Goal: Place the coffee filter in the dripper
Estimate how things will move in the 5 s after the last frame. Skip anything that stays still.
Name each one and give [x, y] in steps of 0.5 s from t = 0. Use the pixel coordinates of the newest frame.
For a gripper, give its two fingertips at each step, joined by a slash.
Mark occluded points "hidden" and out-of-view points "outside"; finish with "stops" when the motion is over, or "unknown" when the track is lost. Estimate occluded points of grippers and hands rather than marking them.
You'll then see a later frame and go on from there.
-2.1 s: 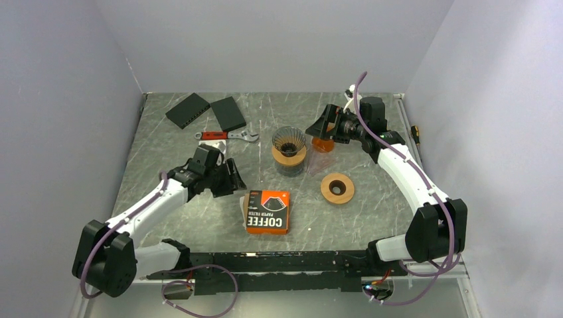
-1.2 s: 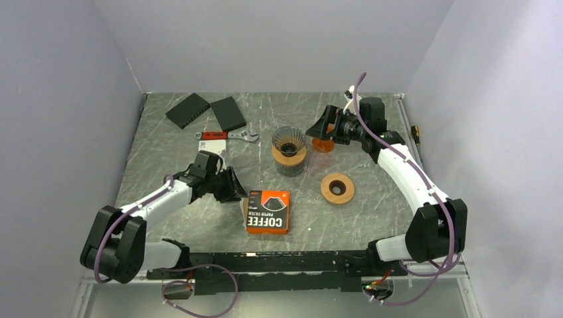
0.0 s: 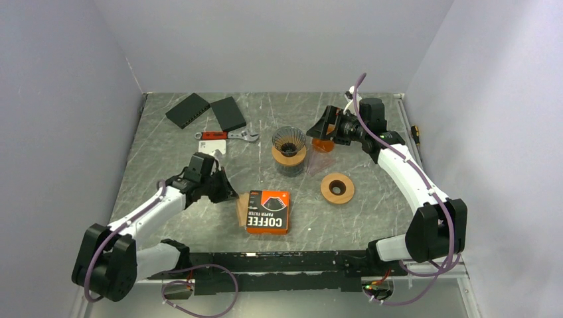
brown paper coffee filter: [250, 209] [234, 201] [237, 178] [248, 167] [262, 163] [276, 159] [277, 159] [277, 160] [280, 153] [284, 139] [292, 128]
robot's left gripper: [237, 196]/[237, 196] [221, 185]/[221, 185] [218, 163]/[218, 163] [255, 151]/[255, 151] [265, 142]/[265, 142] [264, 147]/[264, 147] [265, 149]/[265, 149] [266, 150]/[266, 150] [263, 135]/[268, 154] [233, 118]/[255, 133] [218, 129]/[243, 133]
robot's right gripper: [308, 132]/[326, 136] [308, 133]/[326, 136] [308, 132]/[326, 136] [308, 130]/[324, 129] [298, 139]/[309, 131] [290, 152]/[296, 140] [289, 156]/[294, 146] [285, 157]/[288, 151] [284, 154]/[284, 154] [290, 138]/[290, 138] [300, 125]/[301, 125]

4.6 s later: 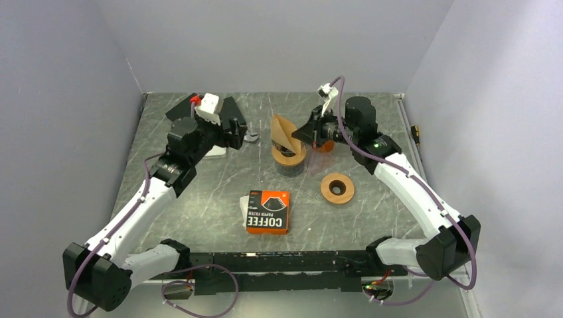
brown paper coffee filter: [285, 134] [295, 126] [299, 127] [290, 136] [288, 138] stops
robot's left gripper: [222, 119]/[247, 127] [219, 125]/[245, 129] [234, 127]/[258, 129] [252, 128]/[275, 130] [258, 131]/[279, 133] [260, 132]/[279, 133] [261, 129]/[281, 131] [260, 133]/[279, 135] stops
robot's right gripper: [293, 133]/[293, 133] [301, 127]/[302, 127] [302, 127]/[302, 127] [296, 134]/[297, 134] [294, 135]/[297, 135] [291, 133]/[306, 130] [287, 133]/[307, 129] [286, 134]/[303, 131] [288, 136]/[299, 133] [285, 137]/[302, 133] [289, 141]/[302, 138]

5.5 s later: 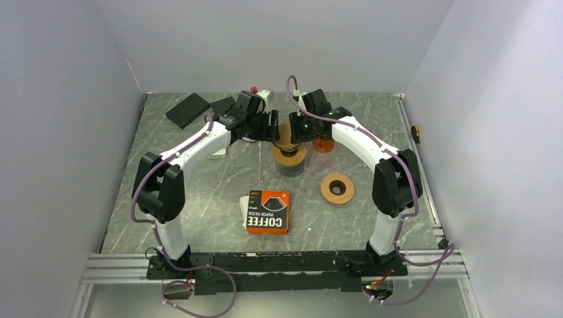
robot's right gripper: [292, 142]/[301, 140] [289, 143]/[301, 141] [289, 143]/[301, 141] [293, 143]/[301, 141] [288, 143]/[302, 140] [290, 134]/[309, 131] [286, 139]/[306, 136] [288, 142]/[303, 138] [291, 141]/[299, 139] [288, 141]/[305, 136] [289, 133]/[308, 129]

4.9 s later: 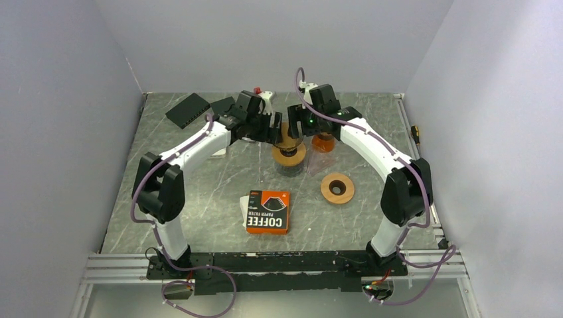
robot's left gripper: [264, 136]/[282, 140] [263, 130]/[281, 134] [262, 132]/[278, 134] [264, 137]/[279, 140] [263, 138]/[281, 141] [260, 131]/[276, 132] [265, 135]/[275, 135] [268, 139]/[276, 138] [266, 138]/[276, 138] [265, 138]/[277, 138] [259, 127]/[277, 128]

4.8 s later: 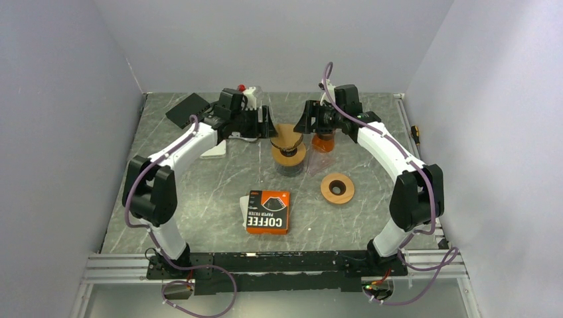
robot's left gripper: [262, 134]/[278, 135] [254, 125]/[273, 127] [237, 126]/[260, 129] [224, 140]/[248, 141] stops
robot's right gripper: [295, 129]/[309, 130] [295, 127]/[310, 127] [298, 127]/[315, 128] [302, 127]/[319, 128] [297, 133]/[313, 136] [298, 136]/[312, 138] [299, 138]/[313, 140] [300, 133]/[317, 135] [311, 133]/[330, 135] [338, 155]/[359, 165] [341, 179]/[359, 191]

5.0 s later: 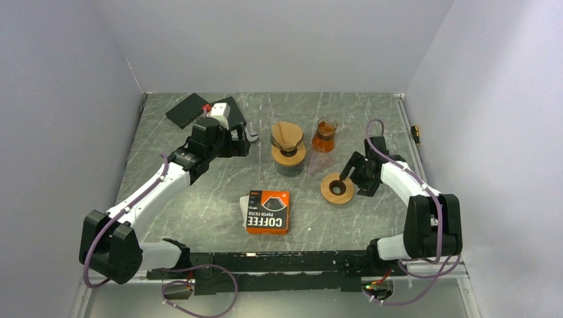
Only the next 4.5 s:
wooden ring holder: [337, 188] [337, 188] [338, 186] [341, 182] [345, 160] [331, 137] [315, 126] [311, 125] [302, 119] [286, 108]
robot's left gripper: [226, 144]/[249, 144] [225, 144]/[249, 144] [224, 144]/[248, 144] [224, 143]/[248, 143] [228, 138]/[251, 139] [263, 121]/[277, 123] [287, 125]/[293, 127] [299, 130]/[301, 130] [298, 128]/[299, 128] [273, 113]/[274, 113]
robot's right gripper: [341, 180]/[359, 192] [340, 187]/[354, 196] [342, 188]/[351, 195] [344, 188]/[353, 194] [354, 161]/[364, 167] [334, 130]/[344, 133] [320, 124]/[330, 126] [316, 125]/[326, 126] [310, 123]/[332, 126] [314, 114]/[331, 117]

